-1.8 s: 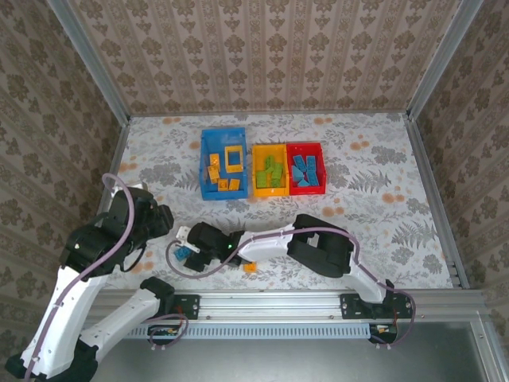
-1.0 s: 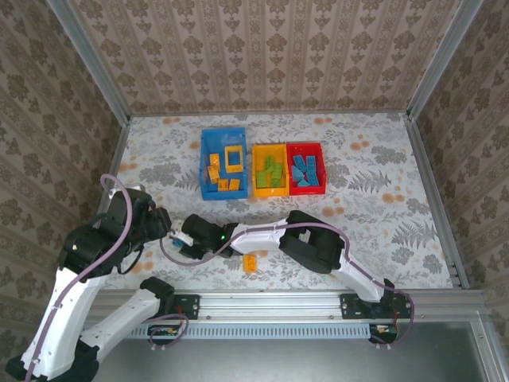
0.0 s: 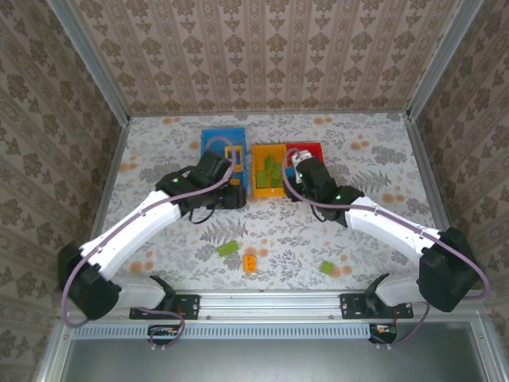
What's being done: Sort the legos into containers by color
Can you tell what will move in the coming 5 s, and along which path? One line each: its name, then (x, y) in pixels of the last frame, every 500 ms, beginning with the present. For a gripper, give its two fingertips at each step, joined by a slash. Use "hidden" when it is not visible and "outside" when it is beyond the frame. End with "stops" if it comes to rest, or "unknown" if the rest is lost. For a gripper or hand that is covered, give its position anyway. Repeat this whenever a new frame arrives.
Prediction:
blue lego brick: (292, 172) (299, 171) (304, 172) (310, 171) stops
orange lego brick: (250, 263) (250, 263) (250, 263) (250, 263) (251, 264) (253, 238) (235, 186) (230, 175) (234, 174) hidden (236, 174)
robot's left gripper: (227, 198)/(241, 198) (258, 199)/(271, 203) (248, 218)/(263, 223) (236, 263)/(256, 265) (241, 268)/(257, 267) (248, 250)/(258, 250) (226, 179)/(234, 177) (226, 173)/(234, 172) (222, 178)/(236, 176) (236, 178)/(252, 179) (250, 219)/(264, 226)
robot's right gripper: (287, 182)/(295, 179) (302, 169)/(310, 170) (295, 170)/(314, 170) (283, 206)/(303, 198) (289, 233)/(306, 225) (290, 234)/(307, 226) (275, 219)/(292, 209) (269, 211)/(287, 201) (270, 210)/(289, 200) (309, 240)/(332, 241) (320, 263)/(341, 271)

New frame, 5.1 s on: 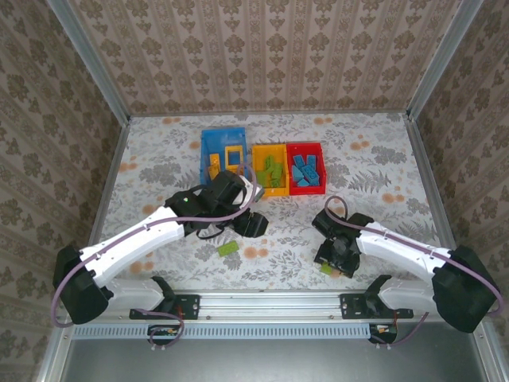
small green lego brick: (327, 267) (326, 268) hidden hidden hidden (269, 174) (269, 174) (269, 174) (269, 174) hidden (269, 174)
long green lego brick: (227, 248) (227, 248) (227, 248) (227, 248) (227, 248) (227, 248) (227, 248) (227, 251) (238, 242) hidden (266, 164)
robot's left gripper: (251, 219)/(265, 226) (252, 219)/(265, 226) (239, 188)/(255, 192) (227, 185)/(244, 188) (217, 216)/(235, 221) (214, 231)/(232, 239) (218, 241)/(235, 252) (224, 248)/(237, 256) (234, 238)/(242, 242) (267, 167)/(275, 169) (262, 158)/(272, 158)
robot's right gripper: (322, 264)/(340, 272) (323, 264)/(330, 269) (284, 202)/(291, 204) (264, 168)/(274, 170) (264, 172)/(281, 172) (274, 220)/(295, 211) (274, 225)/(295, 217) (274, 225)/(295, 218) (276, 218)/(298, 212) (303, 180)/(323, 185) (302, 174)/(321, 181)

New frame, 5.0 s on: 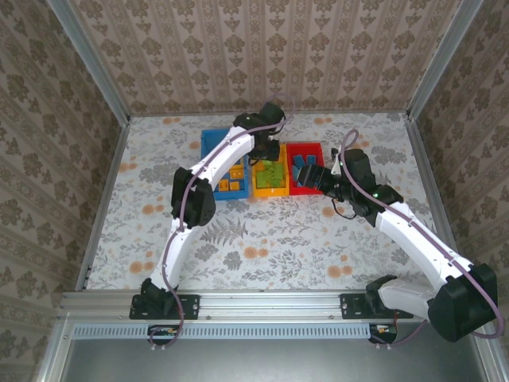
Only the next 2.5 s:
robot's left gripper: (263, 157)/(272, 158) (261, 157)/(275, 158) (181, 159)/(211, 152) (138, 209)/(168, 206) (149, 187)/(176, 184) (149, 186)/(177, 183)
robot's right gripper: (302, 174)/(321, 181) (300, 176)/(322, 183) (341, 173)/(371, 182) (349, 190)/(379, 195) (348, 181)/(375, 184) (345, 178)/(373, 181)

